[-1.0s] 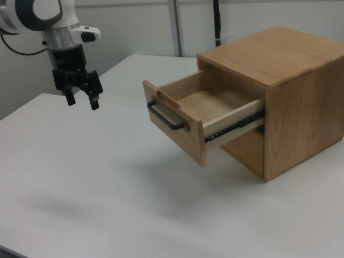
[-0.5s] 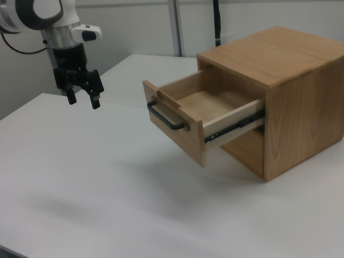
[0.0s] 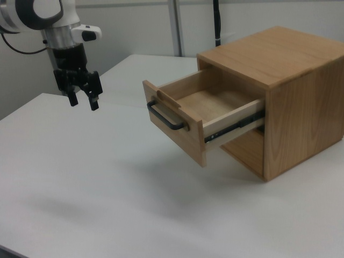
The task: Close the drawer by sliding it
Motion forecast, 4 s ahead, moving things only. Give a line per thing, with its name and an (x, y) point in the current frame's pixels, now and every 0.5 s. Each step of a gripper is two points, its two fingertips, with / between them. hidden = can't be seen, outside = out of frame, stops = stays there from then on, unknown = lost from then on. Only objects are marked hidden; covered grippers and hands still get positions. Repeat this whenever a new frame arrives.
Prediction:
wooden drawer with black handle: (207, 110) (207, 110) (207, 110) (224, 103) (241, 95) (258, 87) (260, 86) stops
black two-finger gripper: (74, 105)/(95, 109) (108, 114)/(120, 117) (142, 123)/(146, 125) (167, 115)/(170, 117) (190, 106)/(193, 109) (214, 98)/(217, 100) (218, 97)/(221, 99) (178, 100)/(188, 105) (142, 103)/(159, 110)

